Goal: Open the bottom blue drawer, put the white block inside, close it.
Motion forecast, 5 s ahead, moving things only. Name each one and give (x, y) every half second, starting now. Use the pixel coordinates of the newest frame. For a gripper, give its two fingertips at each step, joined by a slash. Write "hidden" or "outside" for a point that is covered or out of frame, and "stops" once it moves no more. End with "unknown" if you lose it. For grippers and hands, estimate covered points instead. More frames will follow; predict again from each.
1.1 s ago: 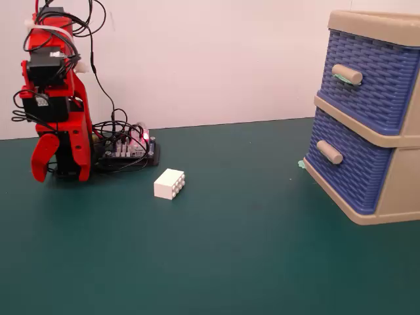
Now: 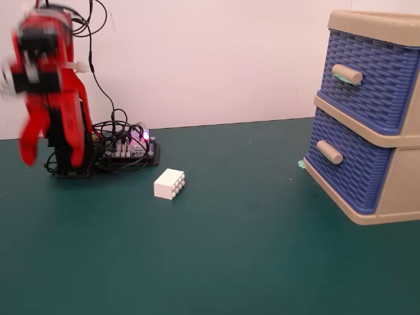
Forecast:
blue drawer with beige handle: (383, 154) (383, 154) (383, 154) (383, 154) (383, 154) (378, 154) (342, 156) (321, 158) stops
gripper: (39, 175)/(71, 173) (204, 141)/(228, 119) (304, 172)/(309, 145) (336, 157)/(333, 130) (341, 164)/(342, 146) (343, 157)/(344, 150) (289, 159)/(291, 153) (269, 156)/(273, 139) (181, 143)/(205, 126) (159, 183)/(186, 183) (166, 193)/(190, 194)

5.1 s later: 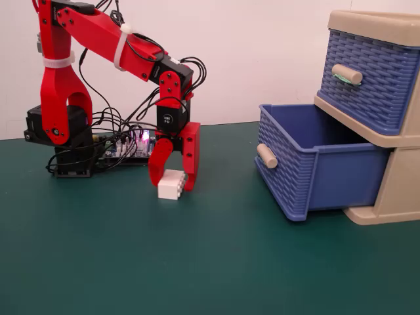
white block: (171, 184) (232, 140) (305, 86) hidden hidden hidden hidden hidden hidden hidden hidden
blue drawer with beige handle: (321, 158) (321, 158) (321, 158) (321, 158) (321, 158) (343, 157) (379, 155) (381, 155) stops
gripper: (170, 193)/(190, 194) (194, 139)/(209, 136) (318, 91)/(330, 79) (310, 104)/(330, 85) (244, 110)/(268, 97) (255, 159)/(280, 149) (332, 161)/(350, 141) (326, 123)/(344, 102) (132, 96)/(171, 83) (35, 178)/(69, 175) (47, 187)/(76, 184)

